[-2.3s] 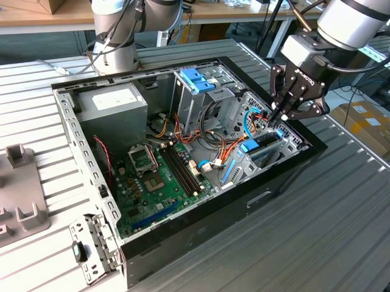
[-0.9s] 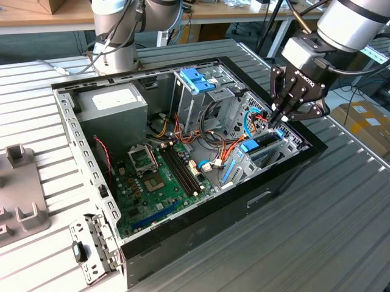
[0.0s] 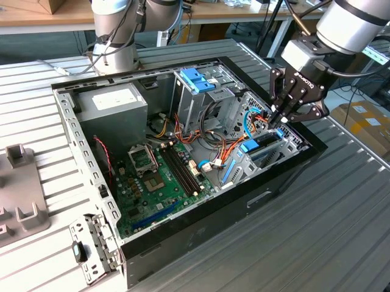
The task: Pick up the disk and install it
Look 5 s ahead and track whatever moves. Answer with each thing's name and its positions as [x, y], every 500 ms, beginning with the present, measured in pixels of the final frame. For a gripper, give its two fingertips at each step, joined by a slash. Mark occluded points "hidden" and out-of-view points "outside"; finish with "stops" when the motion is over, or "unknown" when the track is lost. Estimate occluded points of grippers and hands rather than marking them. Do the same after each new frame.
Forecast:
gripper: [274, 121]/[277, 123] [274, 121]/[277, 124] [274, 122]/[276, 125] [274, 122]/[276, 125] [273, 123]/[276, 126] [272, 125]/[275, 128] [272, 126]/[274, 129] [271, 127]/[274, 130] stops

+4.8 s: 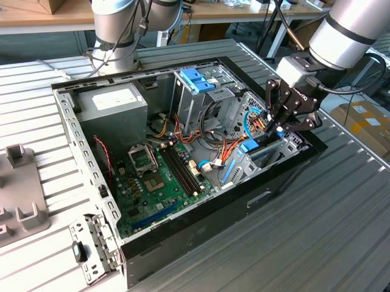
gripper: [271, 129]/[273, 132] [271, 130]/[273, 133] [270, 130]/[273, 133] [269, 127]/[275, 135] [270, 125]/[277, 132] [272, 127]/[275, 130] [273, 129]/[273, 130] [272, 131]/[273, 131] [276, 126]/[276, 126] [281, 122]/[282, 123] [284, 119]/[284, 119]

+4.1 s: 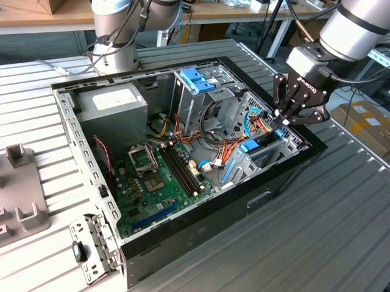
gripper: [277, 125]/[277, 125] [282, 122]/[282, 122] [285, 118]/[285, 119] [286, 117]/[286, 117] [286, 117]/[286, 117] [286, 117]/[286, 117] [283, 114]/[289, 120] [282, 112]/[290, 121] [279, 111]/[287, 120] [274, 108]/[283, 117] [272, 106]/[280, 115]

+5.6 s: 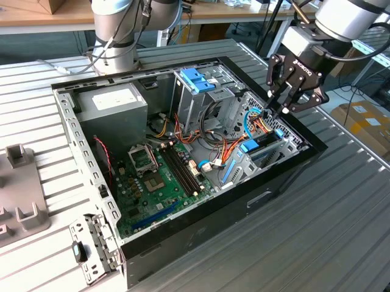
gripper: [270, 106]/[278, 115] [268, 105]/[276, 114] [266, 106]/[274, 115] [265, 106]/[273, 115] [264, 107]/[272, 116] [263, 107]/[271, 116] [262, 107]/[270, 116] [262, 107]/[270, 116] [265, 111]/[267, 113] stops

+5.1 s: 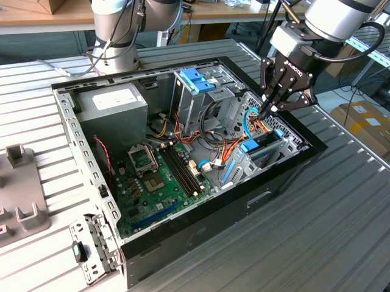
blue SATA data cable plug: [261, 115] [262, 118] [262, 120] [263, 122] [263, 123] [263, 124] [263, 125] [263, 125] [263, 125] stops
gripper: [265, 111]/[267, 113] [266, 113]/[268, 115] [267, 116]/[268, 119] [267, 118]/[269, 120] [267, 120]/[269, 122] [268, 121]/[270, 123] [268, 122]/[270, 124] [267, 123]/[269, 125] [265, 121]/[267, 124] [266, 119]/[267, 121] [269, 118]/[271, 120]

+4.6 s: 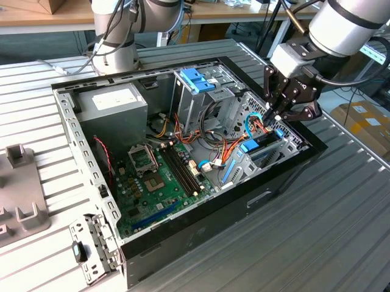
gripper: [268, 118]/[270, 120] [269, 118]/[271, 120] [268, 119]/[270, 121] [268, 119]/[270, 122] [268, 120]/[270, 122] [268, 120]/[270, 123] [268, 121]/[269, 123] [267, 121]/[269, 123] [268, 122]/[270, 124] [268, 123]/[270, 126] [269, 125]/[271, 128]

